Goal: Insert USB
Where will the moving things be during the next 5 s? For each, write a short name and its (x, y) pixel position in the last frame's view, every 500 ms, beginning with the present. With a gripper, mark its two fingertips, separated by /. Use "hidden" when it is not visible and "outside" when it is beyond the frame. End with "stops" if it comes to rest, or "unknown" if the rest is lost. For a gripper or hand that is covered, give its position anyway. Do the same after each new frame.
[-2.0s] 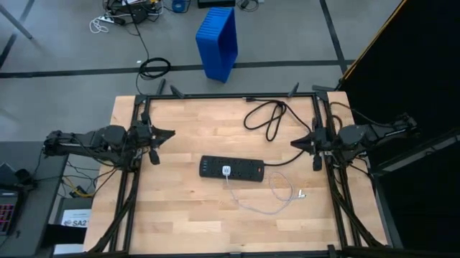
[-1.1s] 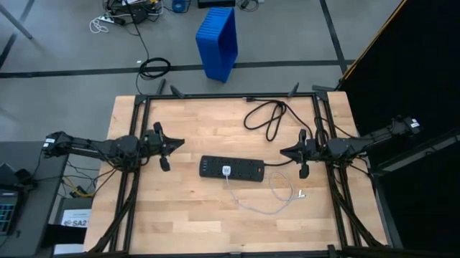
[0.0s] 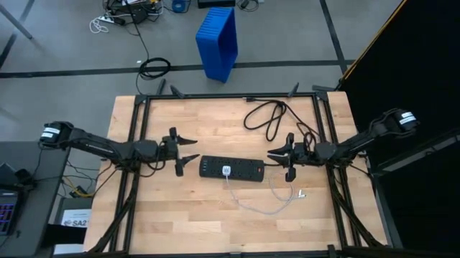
robot's left gripper: (197, 142)/(199, 154) (207, 145)/(210, 157) (219, 159)/(219, 171) (227, 164)/(226, 176) (230, 165)/(229, 177) (232, 167)/(231, 174) (232, 167)/(231, 173) (234, 166)/(234, 172) (234, 164)/(234, 170) stops
robot's right gripper: (267, 155)/(267, 153) (252, 160)/(252, 157) (243, 167)/(243, 164) (238, 168)/(238, 166) (238, 167)/(238, 165) (240, 167)/(240, 164) (242, 167)/(242, 165) (244, 165)/(244, 164) stops

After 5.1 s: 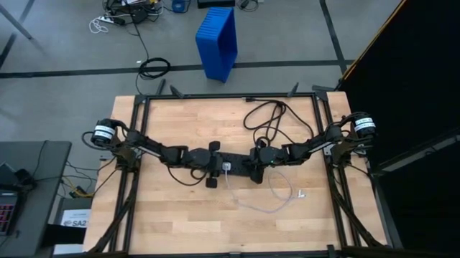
robot's right gripper: (244, 163)/(244, 163) (244, 163)/(244, 163) (240, 162)/(240, 161) (235, 168)/(235, 161) (232, 172)/(232, 164) (228, 173)/(228, 165) (226, 172)/(226, 165) (227, 172)/(227, 168) stops

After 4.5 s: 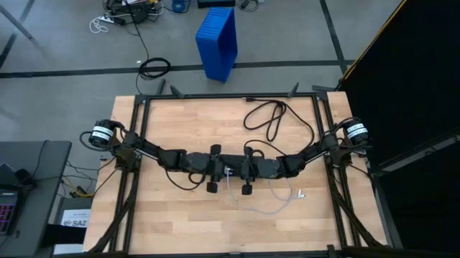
robot's right gripper: (227, 169)/(227, 169) (228, 169)/(228, 168) (229, 169)/(229, 169) (229, 168)/(229, 168) (232, 171)/(233, 163) (229, 173)/(232, 159) (229, 172)/(230, 166) stops

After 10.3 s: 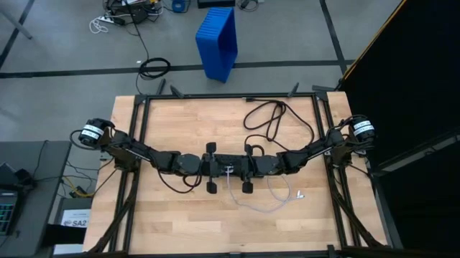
white USB charger: (229, 169) (229, 168) (229, 168) (233, 163) (232, 166) (242, 179) (246, 181) stops
white USB cable: (266, 192) (265, 192) (265, 192) (261, 191) stops
robot's left gripper: (233, 168)/(233, 168) (232, 167)/(232, 167) (232, 167)/(232, 167) (231, 168)/(231, 169) (226, 172)/(226, 172) (226, 172)/(226, 172) (225, 172)/(225, 172) (225, 172)/(225, 172) (224, 166)/(224, 166) (227, 160)/(227, 160) (226, 159)/(226, 159)
robot's right gripper: (229, 169)/(229, 164) (229, 170)/(229, 164) (228, 170)/(229, 164) (232, 167)/(233, 162) (231, 169)/(232, 164) (243, 183)/(243, 178) (246, 184)/(248, 177) (242, 184)/(243, 176) (226, 189)/(225, 182) (220, 185)/(220, 178) (220, 180)/(220, 180)

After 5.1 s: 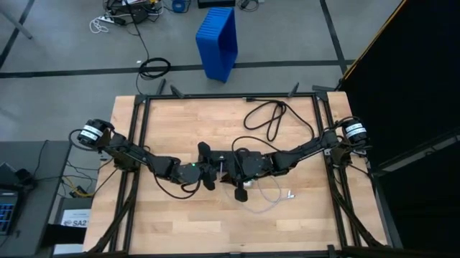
white USB cable: (257, 191) (258, 187) (267, 183) (284, 182) (289, 183) stops
robot's left gripper: (226, 159)/(226, 159) (224, 158)/(224, 162) (223, 153)/(224, 163) (223, 153)/(225, 163) (224, 154)/(226, 164) (223, 154)/(225, 165) (220, 140)/(222, 145) (210, 125)/(210, 125) (193, 122)/(193, 122) (186, 126)/(186, 126) (187, 132)/(187, 132)
robot's right gripper: (220, 180)/(220, 180) (221, 177)/(221, 177) (236, 167)/(236, 167) (257, 160)/(257, 160) (256, 161)/(259, 157) (256, 154)/(260, 147) (261, 152)/(261, 152) (275, 143)/(275, 143) (292, 136)/(292, 136) (297, 134)/(297, 134) (290, 135)/(290, 135)

